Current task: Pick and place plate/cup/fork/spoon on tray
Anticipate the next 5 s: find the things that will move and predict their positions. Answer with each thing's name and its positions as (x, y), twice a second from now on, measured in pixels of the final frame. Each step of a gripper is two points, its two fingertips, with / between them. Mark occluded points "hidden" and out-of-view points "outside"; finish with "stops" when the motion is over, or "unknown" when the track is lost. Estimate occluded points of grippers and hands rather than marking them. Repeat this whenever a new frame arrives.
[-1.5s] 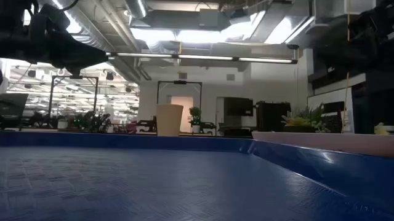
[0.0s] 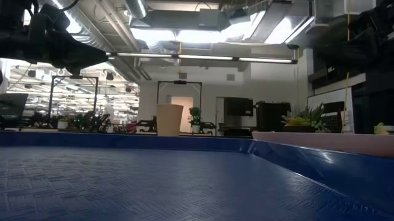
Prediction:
robot's left gripper: (107, 57)/(105, 53) (107, 57)/(105, 53) (107, 57)/(105, 53) (107, 57)/(105, 54) (107, 57)/(105, 54) (108, 46)/(106, 42) (104, 26)/(103, 20) (100, 31)/(101, 25) (103, 8)/(103, 3) (162, 36)/(164, 36) (162, 72)/(164, 73)
robot's right gripper: (316, 51)/(312, 54) (316, 50)/(312, 54) (316, 51)/(312, 54) (316, 51)/(312, 53) (316, 50)/(312, 52) (317, 34)/(313, 37) (320, 19)/(315, 22) (319, 20)/(315, 24) (321, 14)/(316, 19) (317, 31)/(313, 35) (316, 43)/(312, 48)

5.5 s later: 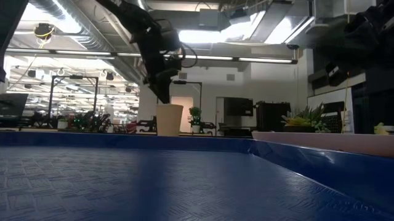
beige paper cup: (169, 121) (169, 121) (169, 121) (168, 121) (167, 113) (178, 82) (175, 68) (115, 80) (56, 92) (29, 99) (24, 104)
robot's left gripper: (166, 101)/(168, 101) (167, 101)/(169, 101) (163, 103)/(165, 103) (160, 111)/(162, 111) (162, 109)/(162, 109) (177, 61)/(177, 61) (189, 68)/(189, 68) (123, 76)/(123, 76) (83, 80)/(83, 80) (51, 91)/(51, 91) (48, 95)/(46, 94)
robot's right gripper: (316, 44)/(312, 49) (316, 50)/(312, 54) (316, 50)/(312, 54) (316, 50)/(312, 54) (316, 50)/(312, 54) (316, 50)/(312, 55) (316, 51)/(312, 55) (316, 51)/(312, 56) stops

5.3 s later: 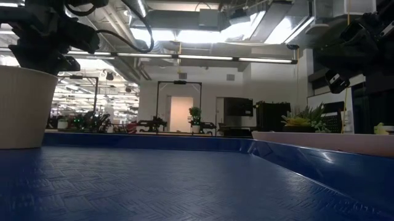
robot's left gripper: (47, 95)/(45, 94) (50, 83)/(47, 81) (43, 83)/(41, 82) (48, 67)/(46, 66) (114, 37)/(114, 36) (126, 31)/(126, 30) stops
robot's right gripper: (315, 54)/(311, 58) (315, 54)/(311, 59) (315, 54)/(311, 59) (315, 54)/(311, 59) (315, 54)/(311, 58) (316, 53)/(313, 57) (328, 63)/(323, 68) (336, 3)/(327, 9) (302, 51)/(296, 55) (274, 90)/(272, 92) (281, 106)/(280, 110)

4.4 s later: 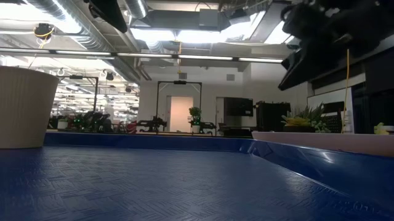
pale purple plate: (330, 142) (330, 142) (330, 142) (330, 142) (305, 132) (248, 92) (176, 68) (108, 60) (94, 69) (81, 83) (79, 132)
robot's right gripper: (276, 86)/(274, 87) (277, 106)/(277, 109) (306, 126)/(301, 128) (317, 146)/(312, 146) (296, 134)/(296, 134) (250, 65)/(250, 66) (250, 35)/(249, 35) (214, 4)/(212, 4) (199, 12)/(194, 14) (174, 8)/(169, 10) (173, 15)/(161, 21)

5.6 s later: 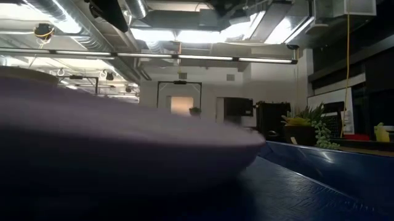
pale purple plate: (108, 141) (93, 149) (88, 144) (93, 138) (92, 140) (93, 142) (94, 146) stops
robot's left gripper: (127, 31)/(127, 30) (128, 30)/(128, 29) (129, 29)/(130, 28) (107, 36)/(105, 35) (88, 21)/(86, 19) (100, 48)/(98, 46) (101, 52)/(100, 51) stops
robot's right gripper: outside (288, 55)/(287, 56) (305, 89)/(305, 89) (286, 77)/(285, 78) (282, 73)/(281, 74) (281, 73)/(280, 74) (279, 72)/(278, 73) (275, 69)/(274, 70) (264, 59)/(264, 61) (256, 82)/(253, 86) (254, 96)/(249, 99)

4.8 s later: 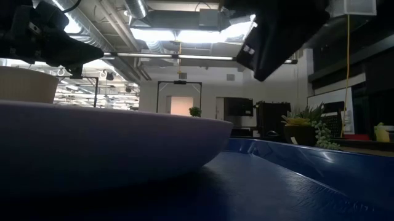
pale purple plate: (94, 146) (89, 146) (85, 146) (80, 146) stops
robot's right gripper: (254, 72)/(250, 78) (252, 119)/(247, 122) (236, 144)/(232, 145) (203, 133)/(199, 134) (242, 104)/(239, 105) (315, 87)/(313, 86) outside outside outside outside outside

